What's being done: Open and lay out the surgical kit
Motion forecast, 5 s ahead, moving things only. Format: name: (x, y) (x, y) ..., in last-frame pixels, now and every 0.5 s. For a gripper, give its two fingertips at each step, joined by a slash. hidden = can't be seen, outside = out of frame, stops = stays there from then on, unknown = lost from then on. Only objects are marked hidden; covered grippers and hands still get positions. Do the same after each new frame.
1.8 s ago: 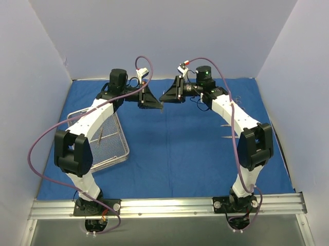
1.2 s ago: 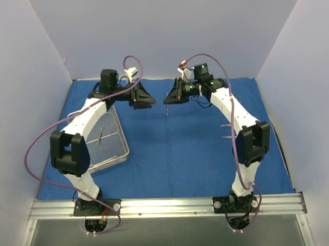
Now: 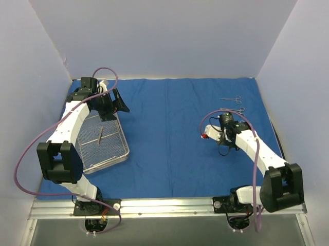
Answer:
long steel tweezers: (100, 135) (100, 135) (100, 135) (100, 135) (100, 135) (100, 135) (100, 135) (100, 135) (100, 135) (108, 130) (127, 117)
robot's left gripper: (117, 118)/(130, 111) (119, 118)/(132, 110) (114, 121)/(126, 113) (112, 119)/(125, 111) (112, 119)/(124, 111) (110, 122)/(123, 113) (96, 124)/(109, 116) (91, 131)/(101, 127) (93, 139)/(103, 136) (100, 140)/(101, 139) (112, 114)/(112, 114)
robot's right gripper: (235, 143)/(235, 142) (233, 146)/(233, 145) (237, 146)/(237, 146) (235, 146)/(235, 146) (234, 147)/(234, 143) (230, 150)/(231, 133) (194, 108)/(207, 95) (186, 87)/(201, 86) (185, 91)/(198, 91) (185, 92)/(194, 93) (162, 93)/(168, 94)

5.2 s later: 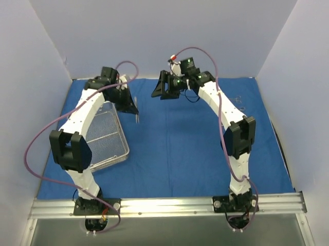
long steel tweezers: (137, 110) (151, 111) (153, 111) (168, 117) hidden hidden (240, 154) stops
robot's left gripper: (137, 113)/(137, 113) (152, 113)/(152, 113) (154, 112)/(154, 112) (142, 112)/(155, 108) (116, 117)/(130, 110) (114, 117)/(128, 109) (112, 116)/(125, 108) (112, 117)/(125, 108) (113, 119)/(126, 110) (113, 120)/(126, 112) (99, 124)/(114, 115)
robot's right gripper: (153, 96)/(160, 98) (151, 100)/(157, 103) (150, 104)/(151, 104) (161, 111)/(161, 111) (243, 137)/(243, 137) (247, 154)/(247, 154) (243, 153)/(243, 153) (241, 150)/(242, 152) (244, 153)/(245, 156) (248, 146)/(250, 151) (232, 111)/(237, 117)

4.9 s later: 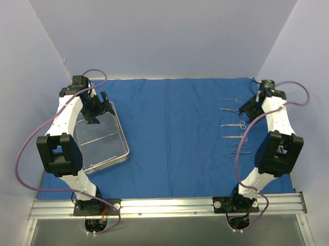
slim steel tweezers: (117, 124) (117, 124) (117, 124) (117, 124) (116, 122) (112, 115) (112, 100) (153, 99) (163, 103) (167, 103) (185, 110)
robot's left gripper: (100, 123)/(115, 114) (105, 129)/(114, 124) (116, 131)/(120, 127) (118, 132)/(121, 129) (119, 131)/(121, 129) (119, 129)/(119, 129) (112, 110)/(112, 109) (157, 110)/(157, 110) (163, 113)/(163, 113) (165, 113)/(166, 113) (151, 112)/(162, 110)
robot's right gripper: (240, 116)/(245, 121) (215, 114)/(221, 118) (219, 115)/(225, 120) (218, 117)/(224, 122) (217, 119)/(223, 123) (217, 119)/(223, 124) (213, 104)/(218, 108) (173, 95)/(179, 100) (164, 94)/(169, 98) (163, 101)/(164, 101) (184, 108)/(184, 108)

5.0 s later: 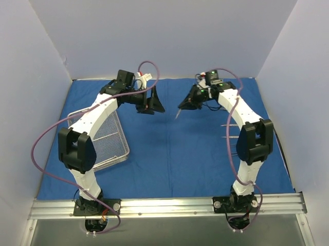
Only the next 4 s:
slim steel tweezers: (180, 109) (222, 129) (240, 154) (243, 160) stops
robot's left gripper: (154, 113)/(164, 110) (125, 111)/(137, 105) (125, 112)/(137, 105) (123, 111)/(135, 104) (124, 112)/(135, 105) (124, 113)/(136, 106) (124, 113)/(136, 106) (124, 113)/(136, 106) (124, 116)/(135, 109)
robot's right gripper: (180, 107)/(180, 107) (243, 138)/(243, 139) (247, 158)/(247, 158) (245, 161)/(245, 161) (243, 161)/(244, 161) (243, 159)/(244, 161) (243, 159)/(245, 165) (250, 150)/(254, 157) (232, 122)/(247, 134)

